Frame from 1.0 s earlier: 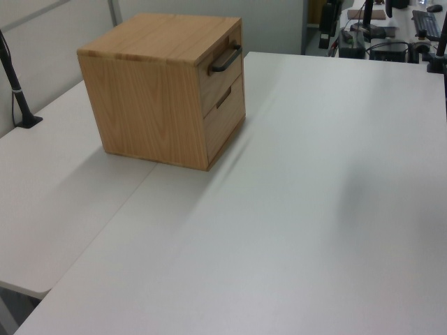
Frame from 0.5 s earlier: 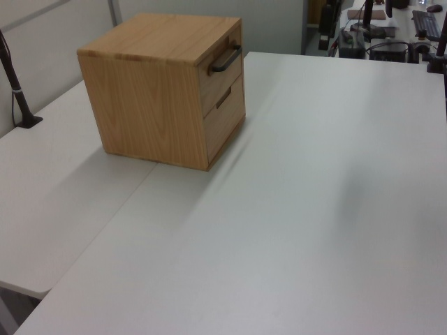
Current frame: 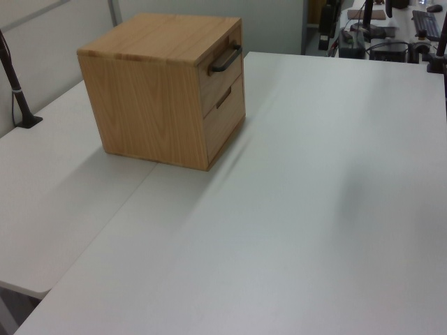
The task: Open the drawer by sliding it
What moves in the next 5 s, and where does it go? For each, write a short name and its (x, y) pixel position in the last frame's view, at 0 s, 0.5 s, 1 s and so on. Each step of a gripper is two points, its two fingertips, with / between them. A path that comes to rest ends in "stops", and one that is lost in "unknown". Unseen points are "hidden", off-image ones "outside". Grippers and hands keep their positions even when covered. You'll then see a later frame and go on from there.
wooden drawer with black handle: (183, 68) (183, 68) (183, 68) (183, 68) (183, 68) (183, 68) (183, 68) (183, 68) (197, 69) (227, 74) (252, 77)
gripper: (329, 38)/(323, 50) (330, 38)/(323, 49) (321, 34)/(299, 39) (296, 48)/(268, 40) (270, 45)/(257, 36) (256, 50)/(244, 40) (243, 61)/(233, 51) (236, 61)/(231, 56) (250, 62)/(245, 59) (286, 67)/(281, 66) (315, 71)/(309, 70)

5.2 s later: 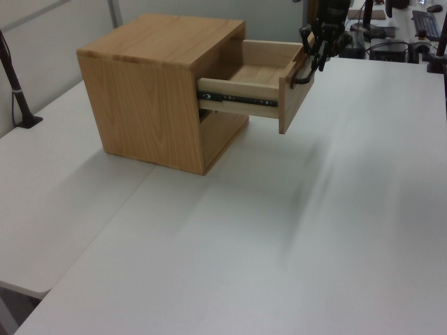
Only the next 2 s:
gripper: (319, 71)/(313, 70) (321, 58)/(308, 57) (334, 26)/(306, 21) (355, 18)/(340, 28) (340, 42)/(331, 59)

